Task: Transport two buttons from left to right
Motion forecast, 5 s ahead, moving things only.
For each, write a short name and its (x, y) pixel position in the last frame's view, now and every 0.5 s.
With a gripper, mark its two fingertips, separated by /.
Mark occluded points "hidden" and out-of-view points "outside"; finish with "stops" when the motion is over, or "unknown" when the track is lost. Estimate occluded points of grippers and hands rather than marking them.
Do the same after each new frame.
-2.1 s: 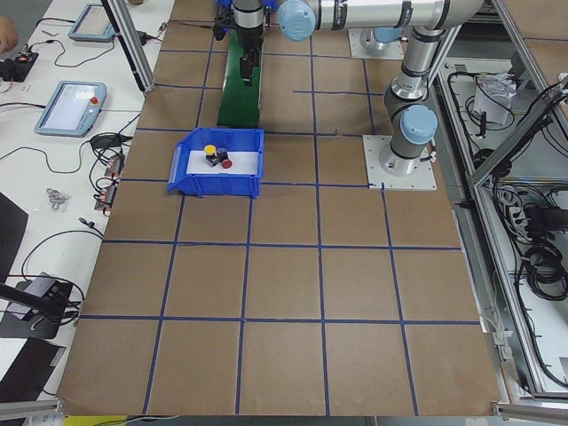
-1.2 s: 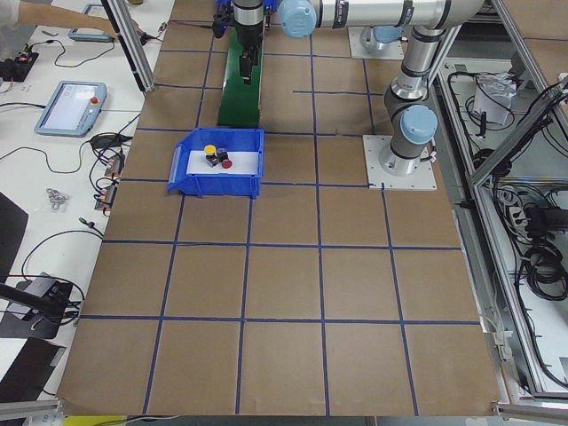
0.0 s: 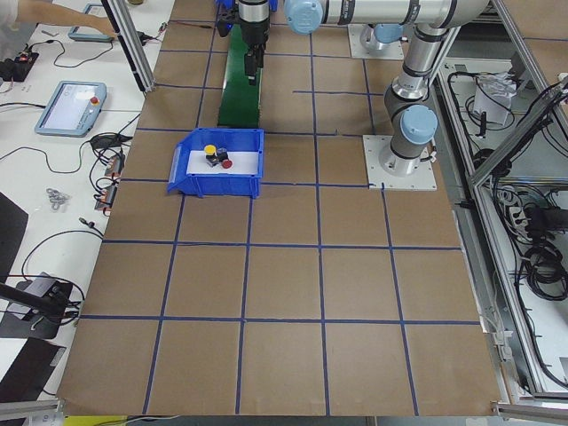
robot's left gripper: (253, 86)/(260, 70) (247, 88)/(255, 72) (228, 109)/(238, 91) (209, 129)/(219, 110) (197, 142)/(214, 126) (190, 153)/(213, 142) (192, 153)/(215, 143) (198, 155)/(220, 145) (201, 159)/(223, 148) (203, 161)/(219, 153) (205, 156)/(214, 151)

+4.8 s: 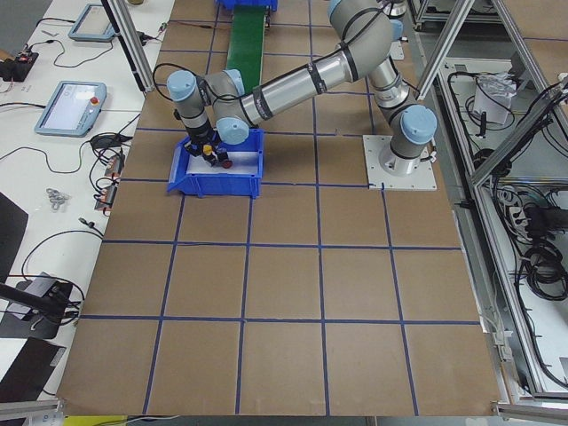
yellow push button: (209, 154) (217, 131) (222, 112) (225, 96) (229, 81) (231, 82) (232, 83) (233, 82) (234, 80) (234, 77) hidden
robot's left gripper: (206, 159)/(215, 154) (208, 140)/(218, 135) (222, 114)/(231, 109) (228, 82)/(235, 76) (230, 80)/(235, 74) (230, 85)/(235, 79) (228, 87)/(236, 77) (223, 86)/(233, 72) (218, 103)/(228, 86) (218, 118)/(230, 100) (206, 137)/(226, 123)

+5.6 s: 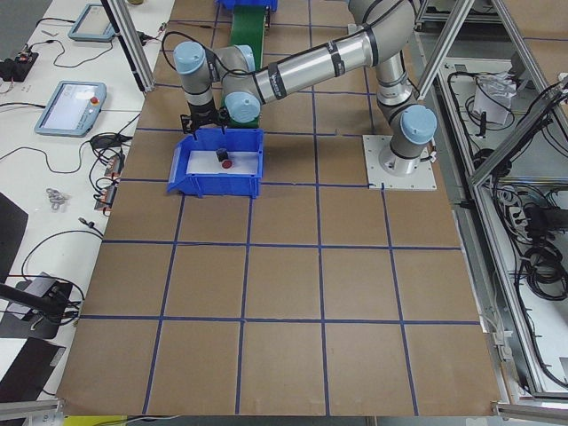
red push button: (224, 158) (224, 158) (224, 158) (224, 158) (224, 158) (222, 158) (221, 158) (222, 151) (225, 141) (229, 129) (236, 105)
robot's left gripper: (198, 140)/(223, 134) (205, 148)/(230, 144) (210, 154)/(234, 150) (207, 158)/(231, 155) (207, 160)/(230, 156) (208, 159)/(230, 155) (214, 160)/(224, 157) (213, 151)/(224, 149) (216, 144)/(227, 141) (221, 131)/(231, 127) (227, 107)/(234, 101)
robot's right gripper: outside (261, 8)/outside (251, 29)/(250, 17) (243, 44)/(245, 31) (238, 52)/(241, 40) (236, 59)/(239, 46) (235, 62)/(237, 49) (234, 61)/(236, 51) (236, 59)/(237, 54) (234, 37)/(234, 31) outside

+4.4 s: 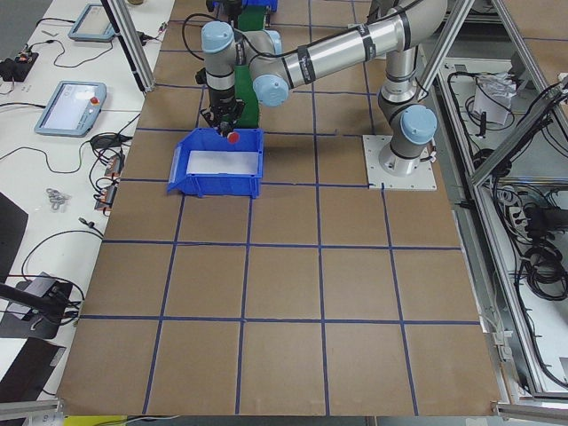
red push button: (228, 133) (235, 109) (240, 95) (240, 96) (241, 97) (242, 97) (242, 96) (243, 94) (243, 92) (244, 90) (244, 87)
robot's left gripper: (220, 133)/(231, 129) (225, 112)/(233, 107) (232, 98)/(237, 92) (232, 103)/(237, 97) (232, 103)/(237, 96) (226, 103)/(235, 92) (220, 101)/(232, 88) (223, 99)/(236, 84) (244, 88)/(256, 73) (250, 88)/(259, 71) (252, 88)/(257, 71)
robot's right gripper: (234, 45)/(234, 39) outside outside outside outside outside outside outside outside outside outside

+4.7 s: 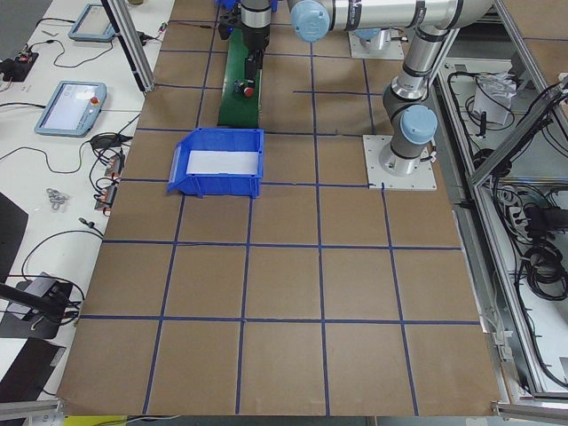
red push button: (244, 89) (244, 86) (244, 84) (244, 81) (244, 79) (244, 76) (245, 74) (245, 71) (245, 68) stops
robot's right gripper: outside outside outside (230, 18)/(227, 7) (232, 31)/(234, 21) (239, 46)/(247, 35) (244, 56)/(252, 45) (245, 63)/(254, 52) (240, 66)/(249, 55) (238, 69)/(247, 58) (237, 71)/(244, 62)

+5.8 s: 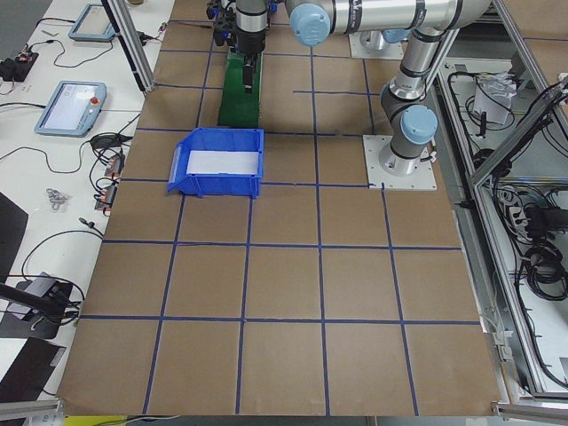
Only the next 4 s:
robot's right gripper: (233, 55)/(234, 50) (228, 16)/(228, 11) outside outside outside outside outside outside outside

